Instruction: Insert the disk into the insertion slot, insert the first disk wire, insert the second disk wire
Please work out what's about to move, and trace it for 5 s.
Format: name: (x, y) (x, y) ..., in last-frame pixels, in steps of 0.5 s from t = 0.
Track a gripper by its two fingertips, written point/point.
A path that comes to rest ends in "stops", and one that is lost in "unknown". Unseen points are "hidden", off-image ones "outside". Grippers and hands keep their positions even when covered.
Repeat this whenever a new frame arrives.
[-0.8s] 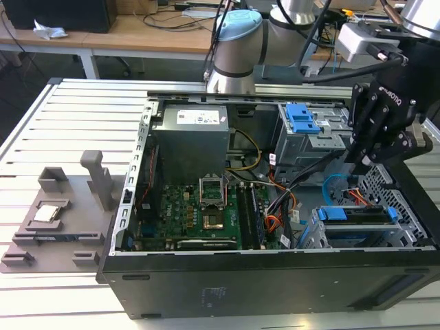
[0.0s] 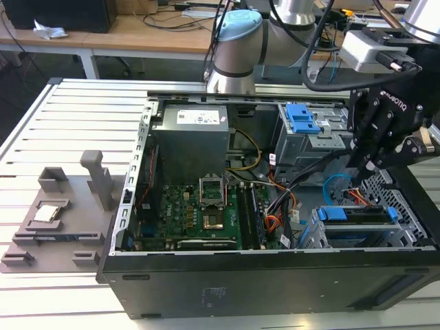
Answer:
blue SATA cable: (335, 186) (335, 186) (335, 186) (335, 186) (334, 186) (335, 188) (337, 191) (340, 193) stops
gripper: (352, 165)/(360, 176) (351, 168)/(360, 178) (351, 172)/(359, 182) (349, 175)/(358, 186) (352, 179)/(355, 182) (353, 179)/(355, 183) (359, 193)/(362, 197) (357, 195)/(360, 199) (357, 197)/(359, 201) (360, 198)/(362, 202) (361, 199)/(363, 203)

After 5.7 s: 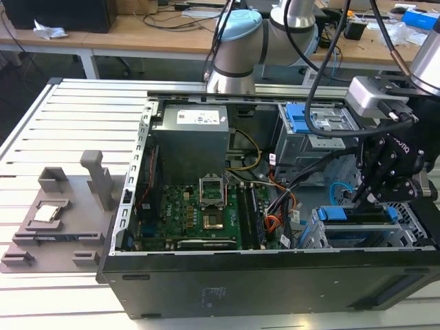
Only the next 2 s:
gripper: (359, 201)/(361, 205) (358, 203)/(360, 207) (358, 206)/(360, 209) (358, 206)/(360, 210) (364, 193)/(368, 201)

